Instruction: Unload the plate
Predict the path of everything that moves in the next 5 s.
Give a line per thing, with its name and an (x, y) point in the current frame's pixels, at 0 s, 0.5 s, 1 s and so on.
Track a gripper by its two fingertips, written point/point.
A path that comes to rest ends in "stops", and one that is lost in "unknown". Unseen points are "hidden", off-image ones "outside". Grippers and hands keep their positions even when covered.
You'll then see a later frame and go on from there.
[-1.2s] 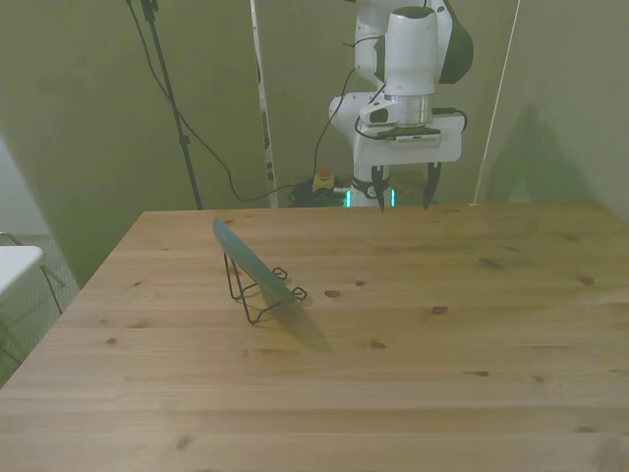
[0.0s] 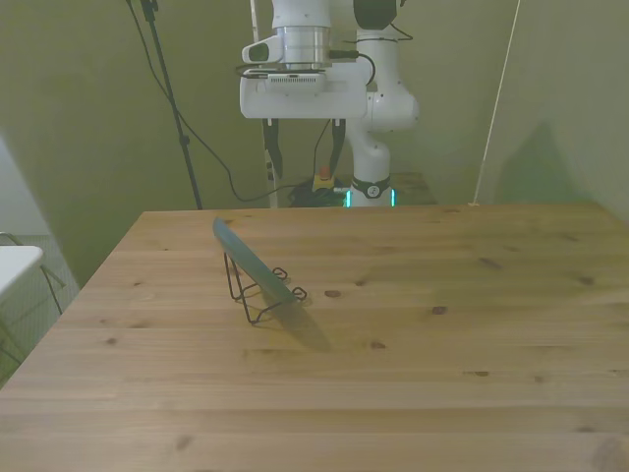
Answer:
teal plate: (255, 262) (255, 262) (255, 262) (255, 262) (255, 262) (255, 262) (254, 263) (254, 264) (277, 252) (306, 235) (335, 219)
black wire plate stand: (260, 289) (260, 289) (260, 289) (260, 289) (260, 289) (260, 289) (262, 290) (263, 290) (269, 290) (275, 291) (282, 291)
gripper: (282, 174)/(329, 175) (222, 149)/(269, 155) (180, 178)/(227, 188) (190, 208)/(239, 218) (192, 220)/(243, 228) (192, 224)/(242, 231) (200, 226)/(235, 230) (211, 227)/(225, 229) (216, 225)/(216, 225) (218, 198)/(218, 198) (283, 195)/(284, 195)

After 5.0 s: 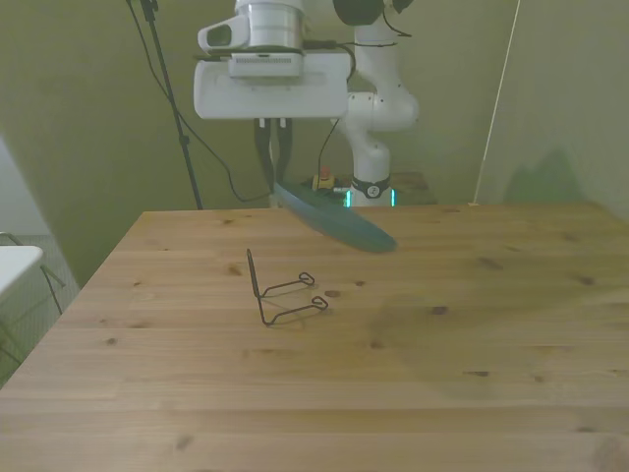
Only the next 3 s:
teal plate: (335, 219) (352, 265) (369, 310) (385, 355) stops
gripper: (283, 195)/(284, 195) (298, 277)/(298, 277) (308, 318)/(308, 318) (330, 329)/(330, 329) (333, 329)/(333, 329) (329, 324)/(337, 326) (325, 264)/(352, 264)

